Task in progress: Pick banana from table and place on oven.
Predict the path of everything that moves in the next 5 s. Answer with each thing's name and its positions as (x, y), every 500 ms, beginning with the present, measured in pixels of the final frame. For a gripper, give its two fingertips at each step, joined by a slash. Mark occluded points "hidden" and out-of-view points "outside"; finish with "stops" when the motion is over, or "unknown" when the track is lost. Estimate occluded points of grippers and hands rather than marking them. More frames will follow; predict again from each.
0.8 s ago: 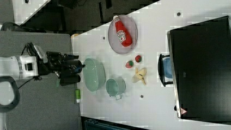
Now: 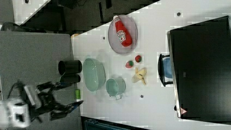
peeled plush banana: (139, 75) (139, 75) (139, 75) (139, 75) (139, 76) (139, 76) (125, 76) (93, 74) (117, 75) (173, 76) (195, 81)
black robot gripper: (75, 83)/(83, 101) (106, 71)/(115, 85) (118, 70)/(127, 82) (128, 70)/(136, 80) (133, 71)/(139, 79) (134, 74)/(138, 79) (121, 75)/(124, 79) (87, 73)/(90, 78) (110, 73)/(114, 78) (165, 74)/(169, 80) (186, 73)/(193, 83)

